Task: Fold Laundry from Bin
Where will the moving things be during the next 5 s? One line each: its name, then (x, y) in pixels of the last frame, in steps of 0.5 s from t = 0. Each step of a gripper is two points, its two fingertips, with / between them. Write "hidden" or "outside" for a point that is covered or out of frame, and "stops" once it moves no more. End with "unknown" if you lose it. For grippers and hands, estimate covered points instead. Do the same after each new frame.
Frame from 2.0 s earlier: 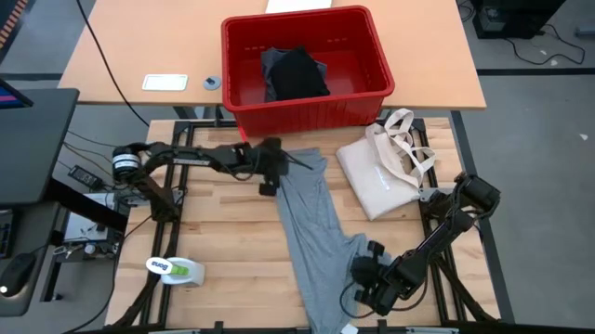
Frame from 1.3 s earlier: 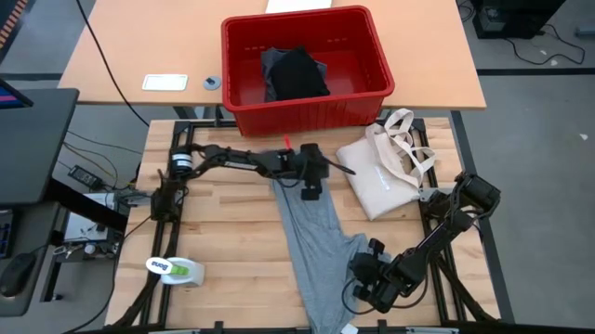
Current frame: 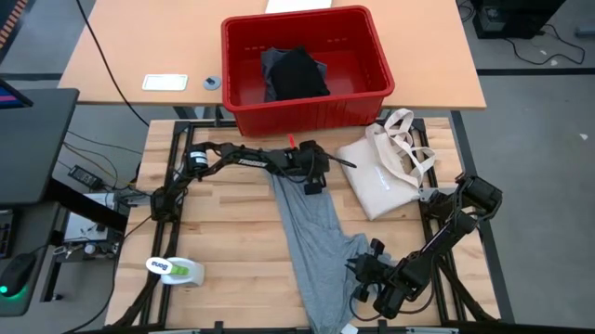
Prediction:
robot's left gripper: (321, 167)/(321, 168) (327, 162)/(327, 162) (323, 144)/(323, 145) (314, 127)/(314, 127) (317, 131)/(318, 138) (327, 157)/(326, 172) (311, 256)/(304, 267) (311, 276)/(306, 288) (315, 284)/(311, 298) (322, 284)/(320, 298) (318, 289)/(316, 303)
robot's right gripper: (346, 264)/(347, 260) (346, 266)/(347, 261) (345, 266)/(347, 261) (345, 266)/(347, 262) (345, 266)/(347, 262) (346, 266)/(347, 262) (371, 284)/(371, 280) (377, 280)/(377, 276) (403, 278)/(405, 276) (399, 285)/(400, 282) (384, 284)/(390, 275)

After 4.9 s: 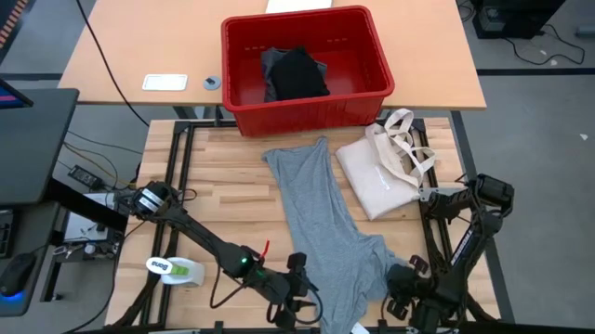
gray t-shirt: (329, 244) (329, 244) (329, 244) (328, 243) (323, 240) (320, 237) stops
robot's left gripper: (318, 289)/(316, 303) (312, 288)/(310, 302) (312, 286)/(310, 300) (312, 286)/(310, 300) (312, 287)/(310, 301) (307, 287)/(305, 300) (311, 291)/(308, 305) (314, 283)/(312, 297) (312, 303)/(308, 317) (331, 325)/outside (336, 318)/(334, 323)
robot's right gripper: (388, 287)/(393, 278) (390, 278)/(398, 269) (407, 278)/(412, 269) (401, 276)/(401, 275) (357, 289)/(357, 289) (325, 289)/(324, 283) (353, 269)/(355, 253) (351, 254)/(354, 241) (351, 239)/(356, 228) (365, 262)/(369, 250) (367, 270)/(372, 257)

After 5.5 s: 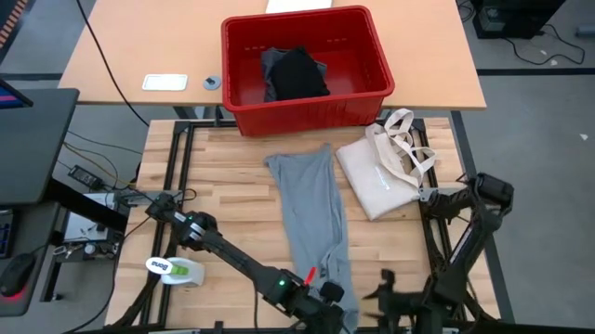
gray t-shirt: (317, 239) (316, 240) (315, 240) (314, 239) (314, 239) (314, 239) (319, 246) (327, 258) (329, 254) (329, 249) (329, 249)
robot's left gripper: (334, 329)/(333, 330) (327, 331)/(327, 332) (334, 302)/(334, 302) (325, 278)/(325, 278) (321, 278)/(321, 278) (320, 278)/(320, 278) (316, 287)/(316, 287) (329, 313)/(329, 313) (323, 258)/(323, 258) (315, 235)/(314, 243) (322, 276)/(317, 291)
robot's right gripper: (362, 315)/(362, 300) outside/(348, 328) outside/(351, 326) outside/(345, 320) (335, 330)/(333, 318) (333, 322)/(332, 314) (347, 330)/(347, 330) outside (344, 288)/(344, 288) (347, 281)/(348, 267) (360, 301)/(359, 283)

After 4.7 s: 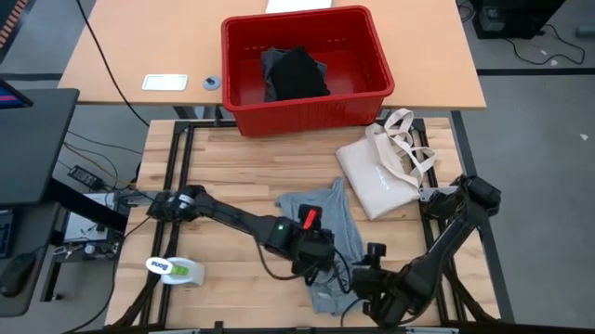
robot's left gripper: (319, 230)/(317, 245) (329, 296)/(325, 310) (326, 287)/(323, 300) (323, 227)/(320, 238) (324, 246)/(319, 257) (299, 248)/(299, 260) (303, 244)/(303, 250) (316, 208)/(316, 209) (309, 206)/(309, 214) (324, 254)/(322, 268) (328, 280)/(327, 295)
robot's right gripper: (354, 279)/(356, 263) (360, 315)/(359, 297) (355, 315)/(352, 301) (353, 303)/(352, 289) (356, 302)/(357, 288) (354, 305)/(355, 290) (353, 303)/(354, 288) (355, 308)/(356, 293) (355, 306)/(356, 292) (358, 298)/(357, 285) (360, 300)/(356, 281)

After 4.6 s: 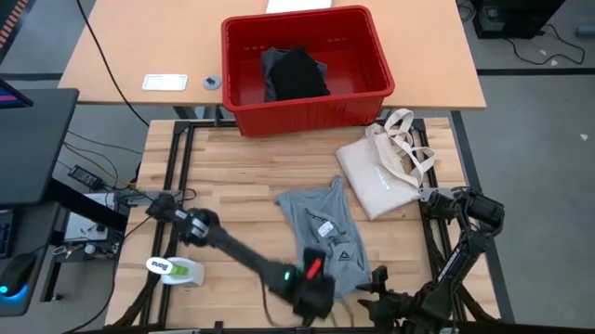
gray t-shirt: (327, 241) (327, 241) (327, 240) (329, 251) (330, 250) (321, 257) stops
robot's left gripper: (322, 270)/(320, 284) (326, 280)/(326, 295) (318, 278)/(317, 290) (302, 294)/(302, 294) (290, 297)/(290, 297) (299, 288)/(297, 299) (317, 283)/(315, 291) (352, 292)/(348, 299) (369, 258)/(368, 264) (324, 245)/(321, 251) (297, 219)/(296, 226)
robot's right gripper: (358, 299)/(357, 286) (358, 293)/(356, 275) (363, 287)/(361, 274) (370, 299)/(370, 299) (382, 299)/(382, 298) (382, 299)/(380, 286) (354, 279)/(354, 267) (351, 250)/(353, 239) (352, 240)/(355, 229) (344, 247)/(346, 236) (338, 252)/(339, 237)

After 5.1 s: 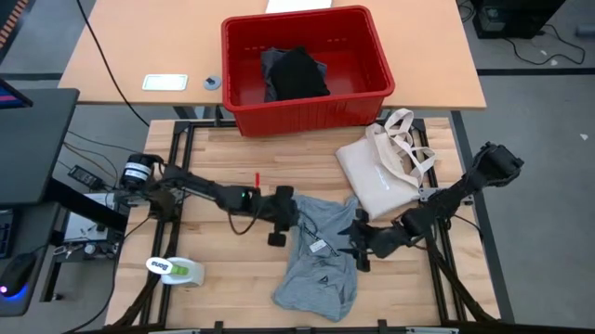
gray t-shirt: (319, 258) (319, 258) (318, 257) (318, 253) (312, 224) (305, 183) (290, 164) (280, 115) (287, 159) (290, 202) (287, 215)
robot's left gripper: (299, 216)/(298, 223) (304, 220)/(303, 226) (309, 227)/(309, 227) (299, 202)/(299, 202) (291, 176)/(291, 177) (266, 115)/(267, 115) (244, 113)/(245, 113) (211, 86)/(211, 87) (250, 127)/(251, 128) (269, 223)/(269, 224) (266, 283)/(265, 284)
robot's right gripper: (337, 249)/(338, 234) (334, 239)/(335, 223) (336, 239)/(337, 223) (332, 248)/(329, 231) (325, 252)/(319, 235) (294, 256)/(289, 239) (280, 190)/(284, 177) (308, 111)/(313, 100) (320, 178)/(318, 166) (328, 217)/(326, 204) (310, 255)/(307, 242)

